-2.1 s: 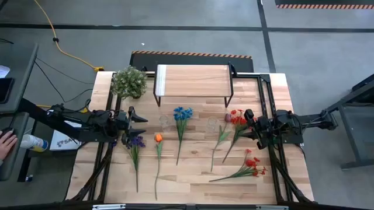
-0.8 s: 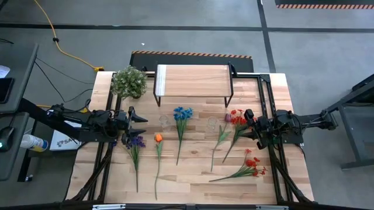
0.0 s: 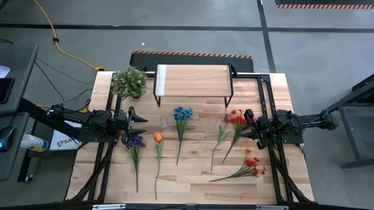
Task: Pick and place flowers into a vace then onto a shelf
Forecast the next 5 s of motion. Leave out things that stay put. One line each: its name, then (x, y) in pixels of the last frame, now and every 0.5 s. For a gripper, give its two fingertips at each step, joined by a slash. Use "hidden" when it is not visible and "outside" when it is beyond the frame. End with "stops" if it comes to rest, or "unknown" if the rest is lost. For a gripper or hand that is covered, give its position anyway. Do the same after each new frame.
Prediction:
robot's left gripper: (148, 121)/(146, 131) (148, 118)/(146, 127) (140, 108)/(134, 112) (130, 105)/(121, 111) (138, 127)/(139, 132) (132, 153)/(139, 158) (119, 167)/(129, 170) (128, 171)/(139, 172) (130, 168)/(142, 168) (131, 164)/(142, 163) (132, 162)/(142, 160)
robot's right gripper: (239, 135)/(237, 131) (239, 135)/(237, 131) (264, 108)/(262, 104) (299, 105)/(296, 100) (295, 103)/(292, 97) (286, 100)/(283, 93) (284, 95)/(281, 88) (284, 95)/(281, 89) (286, 100)/(282, 94) (287, 101)/(283, 95) (288, 103)/(284, 97)

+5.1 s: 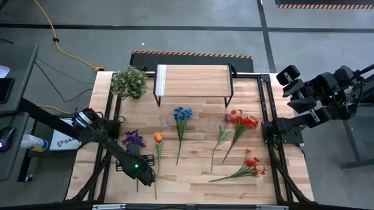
purple flower bunch: (134, 151) (136, 151) (137, 150) (137, 150) (137, 149) (138, 147) (145, 144) (154, 139) (161, 130) (161, 119) (156, 108)
robot's left gripper: (132, 162)/(143, 160) (137, 161)/(141, 160) (137, 160)/(139, 160) (138, 161)/(140, 160) (140, 161)/(141, 161) (138, 157)/(139, 157) (145, 159)/(147, 159) (155, 154)/(157, 154) (163, 146)/(164, 146) (164, 135)/(166, 136) (159, 124)/(160, 125)

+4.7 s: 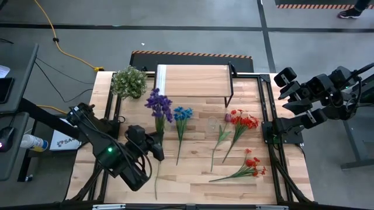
purple flower bunch: (160, 114) (153, 103) (143, 93) (133, 83) (128, 77) (120, 69) (119, 67) (120, 72) (123, 80) (126, 85) (131, 90)
robot's left gripper: (162, 131)/(164, 132) (156, 120)/(158, 121) (149, 109)/(150, 110) (140, 97)/(142, 98) (136, 92)/(138, 93) (130, 84)/(132, 86) (127, 81)/(129, 83) (129, 86)/(130, 87) (132, 93)/(133, 94) (134, 96)/(135, 97) (140, 103)/(141, 104)
robot's right gripper: (283, 105)/(279, 99) (283, 105)/(279, 99) (282, 105)/(279, 99) (278, 98)/(275, 92) (274, 94)/(272, 88) (272, 88)/(270, 82) (270, 82)/(269, 76) (269, 82)/(269, 76) (268, 82)/(268, 76) (259, 82)/(259, 76) (259, 82)/(259, 76)

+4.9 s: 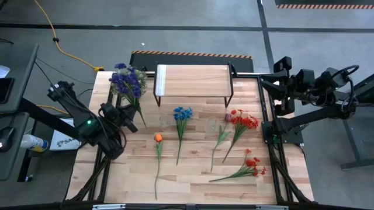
purple flower bunch: (130, 89) (138, 92) (147, 89) (152, 89) (156, 91) (159, 94) (161, 96) (164, 97) stops
robot's left gripper: (138, 102)/(139, 103) (147, 104)/(148, 105) (155, 99)/(156, 99) (157, 99)/(159, 99) (160, 100)/(162, 101) (162, 101)/(163, 102) (163, 104)/(165, 104) (165, 106)/(166, 106) (164, 106)/(167, 107) stops

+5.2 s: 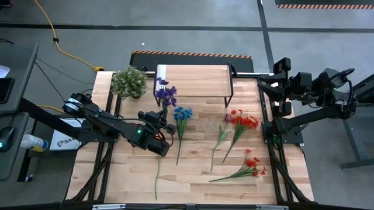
purple flower bunch: (165, 99) (165, 99) (166, 100) (166, 100) (166, 102) (166, 104) (166, 107) (165, 110) (164, 110) (160, 108) (160, 108)
robot's left gripper: (165, 109)/(168, 110) (165, 109)/(168, 110) (165, 109)/(168, 110) (165, 110)/(168, 111) (166, 111)/(169, 112) (166, 112)/(169, 113) (165, 112)/(170, 114) (163, 113)/(172, 118) (160, 117)/(169, 124) (159, 123)/(167, 130) (160, 140)/(167, 148)

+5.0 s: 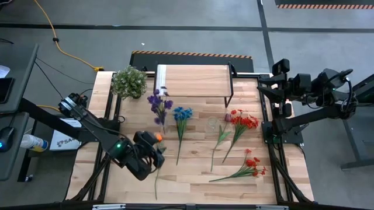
robot's left gripper: (160, 140)/(167, 148) (161, 160)/(168, 167) (162, 169)/(169, 175) (154, 172)/(163, 174) (156, 164)/(165, 165) (155, 157)/(165, 158) (156, 156)/(165, 157) (154, 156)/(162, 157) (157, 156)/(159, 156) (159, 158)/(161, 158) (165, 154)/(167, 154)
robot's right gripper: (256, 87)/(256, 81) (256, 87)/(256, 81) (254, 89)/(254, 83) (254, 89)/(254, 84) (254, 91)/(254, 85) (254, 92)/(254, 86) stops

